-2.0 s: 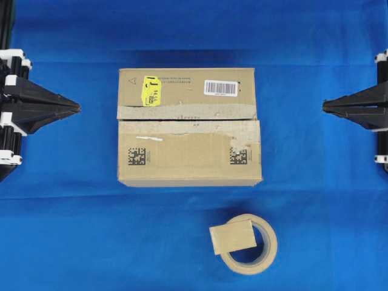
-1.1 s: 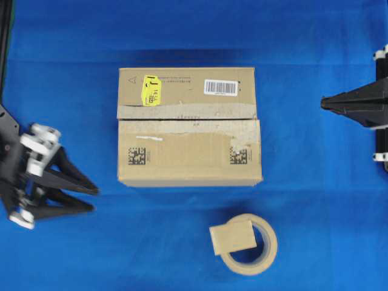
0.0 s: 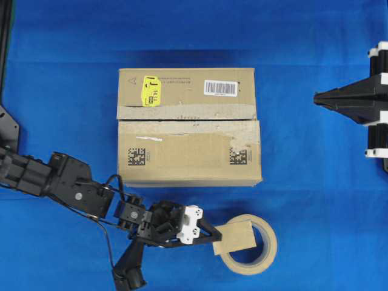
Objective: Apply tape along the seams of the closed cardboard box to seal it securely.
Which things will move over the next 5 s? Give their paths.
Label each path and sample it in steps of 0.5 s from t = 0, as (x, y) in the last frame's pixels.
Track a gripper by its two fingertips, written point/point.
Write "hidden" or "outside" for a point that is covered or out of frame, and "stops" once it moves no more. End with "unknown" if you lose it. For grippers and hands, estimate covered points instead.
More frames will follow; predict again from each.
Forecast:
strip of tan tape: (233, 236) (233, 236) (233, 236) (222, 199) (211, 161) (201, 128) (196, 126) (190, 123) (186, 122) stops
robot's left gripper: (221, 241)/(206, 243) (224, 243)/(211, 245) (219, 244)/(217, 244) (215, 239)/(213, 239) (203, 177)/(202, 177) (197, 130)/(196, 130) (189, 126)/(188, 127) (179, 129)/(178, 129) (172, 130)/(171, 131) (172, 131)/(170, 131) (172, 135)/(170, 136)
robot's right gripper: (327, 107)/(326, 93) (326, 107)/(325, 93) (325, 108)/(324, 94) (322, 109)/(321, 96) (322, 109)/(322, 95) (322, 110)/(322, 96) (322, 110)/(322, 96) (322, 111)/(321, 97) (315, 112)/(315, 98) (272, 126)/(271, 86) (219, 130)/(219, 92)

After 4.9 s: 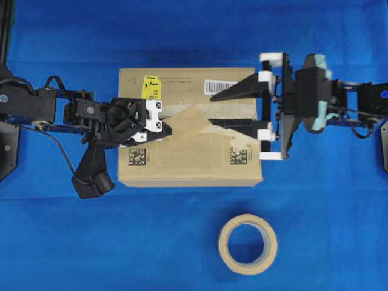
strip of tan tape: (186, 124) (185, 124) (184, 124) (183, 123) (181, 122) (180, 120) stops
robot's left gripper: (172, 135)/(170, 135) (172, 135)/(170, 135) (171, 135)/(170, 136) (171, 133)/(169, 133) (170, 123)/(167, 124) (176, 115)/(156, 124) (173, 113)/(154, 122) (169, 113)/(149, 122) (163, 111)/(145, 122) (153, 111)/(150, 124) (172, 119)/(171, 122)
robot's right gripper: (222, 129)/(222, 90) (203, 129)/(205, 94) (201, 132)/(202, 100) (203, 132)/(204, 107) (204, 132)/(205, 107) (203, 132)/(205, 106) (204, 131)/(205, 106) (204, 132)/(206, 106) (208, 131)/(209, 106) (213, 116)/(213, 90) (184, 112)/(184, 99)

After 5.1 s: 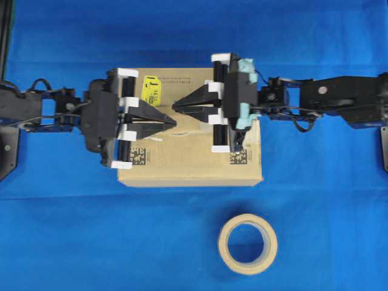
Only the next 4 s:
robot's left gripper: (176, 121)/(176, 124) (177, 115)/(177, 118) (155, 115)/(155, 117) (156, 116)/(156, 118) (186, 122)/(186, 125) (175, 130)/(175, 133) (160, 137)/(160, 139) (155, 138)/(155, 140) (141, 147)/(140, 150)
robot's right gripper: (181, 114)/(182, 101) (178, 122)/(178, 110) (204, 125)/(205, 115) (209, 117)/(210, 105) (179, 115)/(180, 103) (177, 128)/(178, 117) (193, 140)/(194, 130) (210, 146)/(211, 135) (236, 142)/(236, 129)

